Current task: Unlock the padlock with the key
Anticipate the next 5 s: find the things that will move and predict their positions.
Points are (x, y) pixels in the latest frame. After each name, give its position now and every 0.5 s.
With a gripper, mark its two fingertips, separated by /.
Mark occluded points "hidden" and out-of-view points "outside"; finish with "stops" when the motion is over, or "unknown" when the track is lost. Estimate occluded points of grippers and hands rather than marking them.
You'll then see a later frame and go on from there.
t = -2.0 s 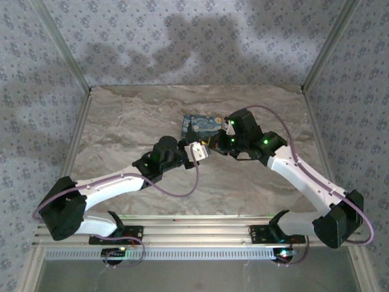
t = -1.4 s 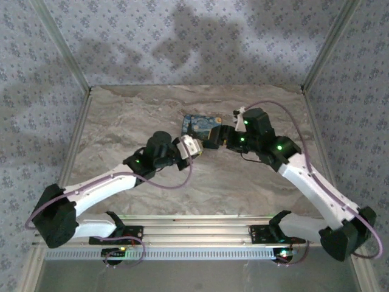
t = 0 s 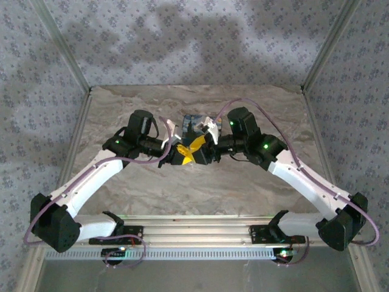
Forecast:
small silver keys on ring: (192, 161) (190, 160) (191, 160) (192, 157) (195, 146) (191, 133) (191, 136) stops
robot's left gripper: (192, 158)/(192, 158) (191, 158)/(191, 159) (191, 159)/(191, 159) (191, 158)/(191, 159) (181, 139)/(187, 148) (182, 135)/(186, 139) (189, 131)/(190, 134) (190, 130)/(191, 132) (191, 130)/(192, 132) stops
robot's right gripper: (188, 155)/(191, 148) (187, 152)/(189, 148) (186, 154)/(189, 146) (187, 151)/(187, 151) (201, 135)/(201, 135) (194, 130)/(194, 130) (192, 127)/(192, 127) stops

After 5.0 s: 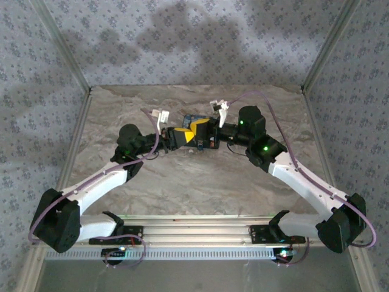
Starry Night patterned box: (202, 131) (202, 131) (202, 131) (202, 131) (202, 131) (202, 131) (201, 130) (200, 132) (198, 137) (197, 143) (196, 144)
small silver keys on ring: (194, 137) (193, 138) (184, 145) (173, 163) (165, 172) (162, 179) (162, 181) (162, 179) (163, 178) (170, 175) (178, 174)
robot's left gripper: (193, 133)/(193, 134) (193, 135)/(193, 135) (182, 143)/(183, 144) (170, 163)/(170, 163) (163, 173)/(164, 173) (160, 180)/(160, 180) (161, 181)/(161, 181) (160, 179)/(160, 179) (161, 176)/(161, 176) (169, 174)/(169, 174) (176, 173)/(177, 173)
robot's right gripper: (192, 126)/(192, 126) (191, 128)/(193, 126) (200, 128)/(209, 126) (201, 152)/(211, 153) (192, 149)/(203, 150) (195, 150)/(205, 151) (198, 146)/(205, 148) (196, 148)/(200, 148) (190, 152)/(193, 152) (192, 161)/(195, 162) (189, 158)/(191, 160)

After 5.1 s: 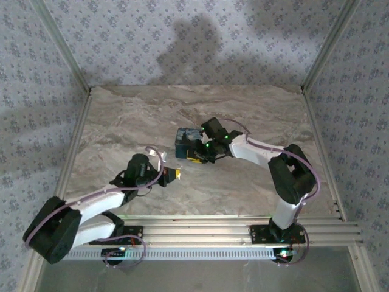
small silver keys on ring: (179, 173) (184, 168) (188, 162) stops
robot's left gripper: (178, 172)/(178, 172) (186, 165)/(186, 165) (187, 162)/(187, 162) stops

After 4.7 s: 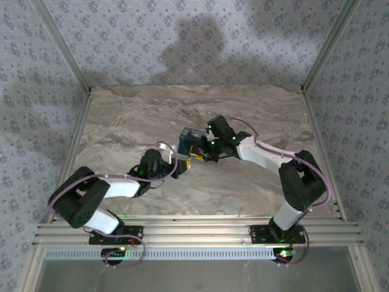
Starry Night patterned box: (199, 145) (199, 144) (199, 144) (199, 144) (199, 144) (199, 143) (203, 147) (206, 150) (208, 152) stops
small silver keys on ring: (190, 162) (191, 161) (191, 161) (191, 160) (191, 159) (193, 159) (195, 165) (197, 171) (199, 173) stops
small blue padlock: (192, 155) (193, 155) (193, 154) (193, 154) (193, 154) (193, 153) (196, 161) (200, 168) (202, 169) stops
robot's left gripper: (189, 162)/(189, 162) (189, 161)/(190, 161) (189, 160)/(190, 160) (189, 159)/(189, 159) (190, 159)/(190, 159) (191, 157)/(192, 157) (193, 169)/(193, 169) (195, 171)/(195, 171) (199, 173)/(199, 174) (199, 173)/(199, 173) (196, 176)/(196, 176)
robot's right gripper: (192, 153)/(194, 155) (192, 153)/(195, 155) (192, 152)/(195, 154) (192, 152)/(195, 154) (192, 152)/(194, 154) (192, 152)/(194, 154) (192, 164)/(197, 167) (198, 160)/(207, 166) (202, 162)/(211, 168) (201, 165)/(209, 170) (200, 166)/(208, 172)

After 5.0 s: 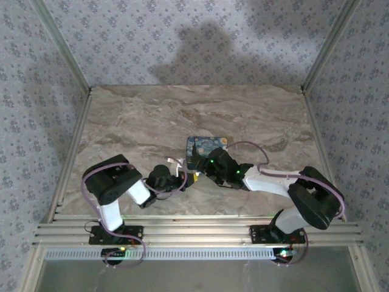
robot's left gripper: (196, 176)/(196, 176) (193, 174)/(193, 174) (190, 175)/(193, 176) (175, 165)/(182, 166) (183, 174)/(187, 174) (189, 172)/(191, 172) (190, 170)/(192, 170) (192, 171)/(194, 171) (191, 171)/(194, 171) (192, 170)/(193, 170) (195, 172)/(196, 172)
robot's right gripper: (200, 166)/(208, 172) (195, 165)/(202, 170) (195, 166)/(198, 168) (195, 164)/(198, 166) (195, 164)/(198, 166) (195, 164)/(198, 166) (195, 164)/(198, 166) (195, 164)/(197, 166) (195, 163)/(198, 166) (196, 163)/(198, 166) (198, 166)/(201, 168)

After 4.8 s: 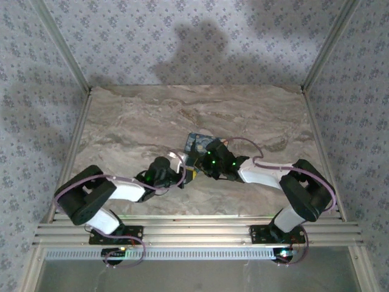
robot's left gripper: (195, 172)/(195, 173) (195, 172)/(195, 173) (193, 174)/(194, 175) (193, 175)/(194, 175) (192, 174)/(192, 175) (191, 178)/(192, 178) (190, 176)/(190, 177) stops
robot's right gripper: (197, 165)/(199, 167) (198, 166)/(201, 168) (196, 165)/(202, 170) (194, 165)/(202, 172) (196, 169)/(201, 173) (194, 170)/(202, 175) (192, 170)/(200, 175) (191, 170)/(200, 176) (192, 170)/(198, 174) (190, 170)/(197, 175) (191, 171)/(193, 172)

